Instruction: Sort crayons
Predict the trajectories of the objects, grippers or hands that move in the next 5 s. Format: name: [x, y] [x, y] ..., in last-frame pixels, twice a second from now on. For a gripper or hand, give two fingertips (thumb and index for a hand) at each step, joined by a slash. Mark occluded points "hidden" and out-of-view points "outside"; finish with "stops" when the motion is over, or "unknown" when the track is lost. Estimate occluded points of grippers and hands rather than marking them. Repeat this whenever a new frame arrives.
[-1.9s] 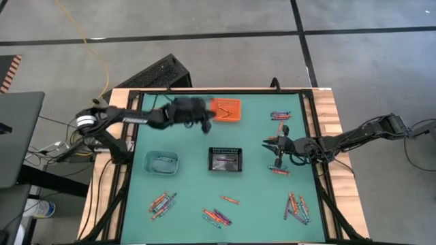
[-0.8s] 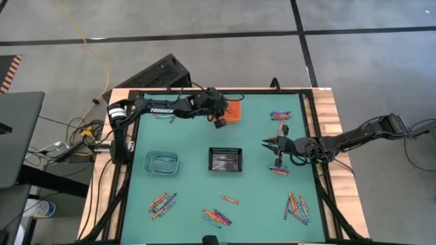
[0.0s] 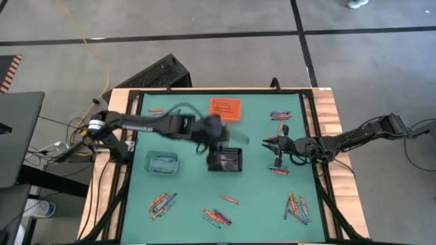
robot's left gripper: [228, 141]/[228, 147] [215, 198]/[214, 204] [221, 211]/[219, 217] [212, 217]/[211, 223] [213, 216]/[211, 222] [223, 208]/[221, 213] [223, 210]/[221, 215] [223, 213]/[221, 218] [221, 207]/[219, 212] [221, 204]/[219, 209] [218, 204]/[217, 206]

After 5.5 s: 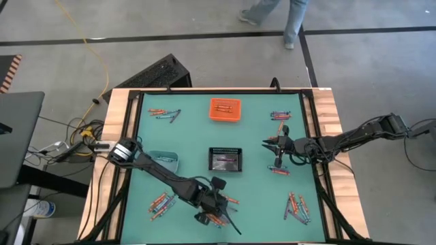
purple crayon: [221, 213] hidden hidden [227, 161] stops
robot's left gripper: [222, 201]/[222, 202] [228, 165]/[228, 166] [223, 156]/[223, 157] [220, 154]/[220, 159] [209, 152]/[209, 157] [184, 175]/[185, 180] [169, 207]/[170, 212] [167, 193]/[168, 198] stops

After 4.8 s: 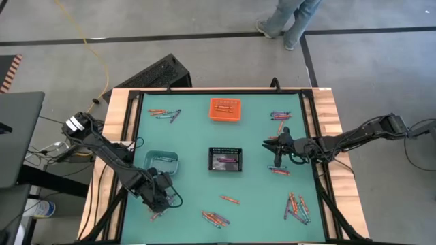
orange crayon: hidden hidden hidden hidden [215, 113] [224, 110] hidden hidden [226, 112] stops
person's hand: outside outside outside outside [324, 7]/[326, 10] [332, 12]/[335, 14] [376, 7]/[379, 9] [396, 20]/[400, 22] [409, 28]/[413, 31] outside outside
robot's left gripper: [166, 190]/[167, 194] [164, 190]/[165, 193] [171, 186]/[171, 186] [194, 158]/[194, 159] [219, 112]/[219, 112] [230, 104]/[231, 104] [233, 104]/[233, 105] [219, 98]/[219, 103] [185, 104]/[187, 107] [169, 110]/[171, 113] [174, 107]/[176, 111]

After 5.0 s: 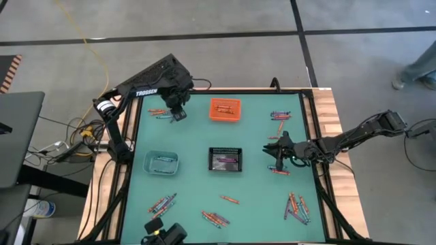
teal crayon: [170, 113] [170, 113] [170, 113] hidden hidden hidden hidden hidden [162, 164] stops
person's hand: outside outside [422, 25]/[426, 28] [408, 31]/[411, 35] [394, 36]/[397, 41] [376, 63]/[380, 67] [358, 94]/[362, 99] [350, 107]/[354, 110] [370, 136]/[373, 141] outside [375, 165]/[378, 170]
robot's left gripper: [174, 107]/[176, 111] [174, 109]/[176, 113] [175, 111]/[175, 112] [177, 104]/[177, 104] [177, 133]/[177, 133] [165, 155]/[165, 156] [163, 160]/[163, 160] [168, 159]/[168, 164] [179, 153]/[179, 158] [176, 154]/[176, 160] [167, 148]/[167, 153]
robot's right gripper: [263, 150]/[264, 147] [263, 150]/[264, 147] [263, 150]/[264, 147] [263, 150]/[264, 147] [262, 149]/[263, 147] [262, 151]/[263, 148] [262, 151]/[263, 148] [262, 151]/[263, 148] [261, 156]/[261, 153] [271, 145]/[272, 142] [270, 138]/[271, 136]

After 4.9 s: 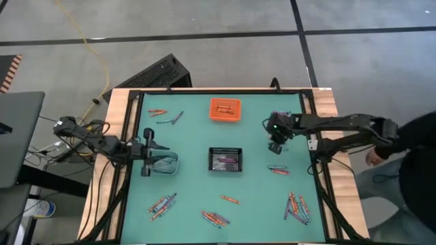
orange crayon: [276, 137] hidden hidden hidden hidden [224, 115] stops
person's hand: [367, 160]/[371, 165] [406, 186]/[409, 192] [416, 207]/[418, 214] [407, 207]/[409, 215] [403, 207]/[404, 215] [405, 207]/[406, 215] [405, 207]/[407, 215] [405, 207]/[407, 215] [404, 207]/[406, 216] stops
robot's right gripper: [270, 139]/[272, 136] [272, 139]/[273, 137] [273, 140]/[273, 139] [261, 130]/[261, 130] [229, 116]/[229, 116] [221, 108]/[221, 108] [224, 108]/[225, 106] [228, 117]/[228, 115] [255, 152]/[256, 150] [283, 184]/[284, 182] [302, 205]/[304, 203]

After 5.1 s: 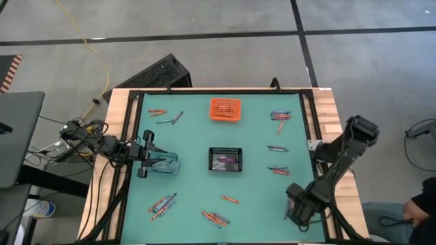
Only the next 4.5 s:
robot's right gripper: [303, 210]/[305, 208] [302, 215]/[304, 213] [302, 215]/[303, 213] [299, 212]/[301, 210] [297, 211]/[298, 209] [298, 205]/[301, 202] [299, 204]/[303, 200] [297, 203]/[299, 200] [294, 200]/[295, 198] [293, 201]/[297, 196]

